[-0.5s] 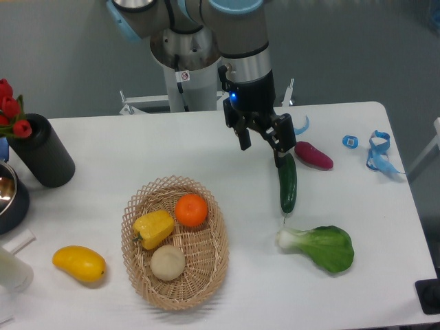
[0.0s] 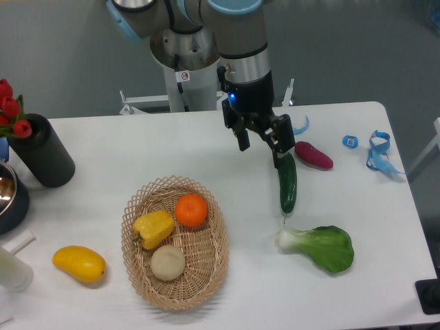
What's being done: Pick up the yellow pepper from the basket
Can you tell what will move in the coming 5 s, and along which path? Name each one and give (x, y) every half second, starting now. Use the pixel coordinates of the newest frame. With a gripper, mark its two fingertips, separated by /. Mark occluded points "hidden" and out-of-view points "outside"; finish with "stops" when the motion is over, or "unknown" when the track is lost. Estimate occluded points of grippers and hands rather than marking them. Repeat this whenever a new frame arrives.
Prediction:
gripper: (280, 165)/(247, 149) (277, 168)/(244, 152) (261, 180)/(225, 166) (230, 210)/(190, 197) (195, 228)/(156, 215) (184, 237)/(149, 222) (178, 239)/(153, 215) (171, 234)/(148, 208) (167, 236)/(144, 210) (167, 237)/(144, 212) (165, 238)/(146, 217)

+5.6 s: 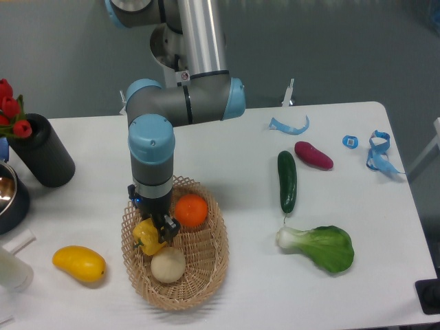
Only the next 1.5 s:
yellow bell pepper: (151, 236) (154, 253) (181, 261) (189, 263)
gripper: (160, 237)/(152, 228) (168, 254)/(155, 246) (196, 259)/(180, 252) (206, 262)/(189, 255)

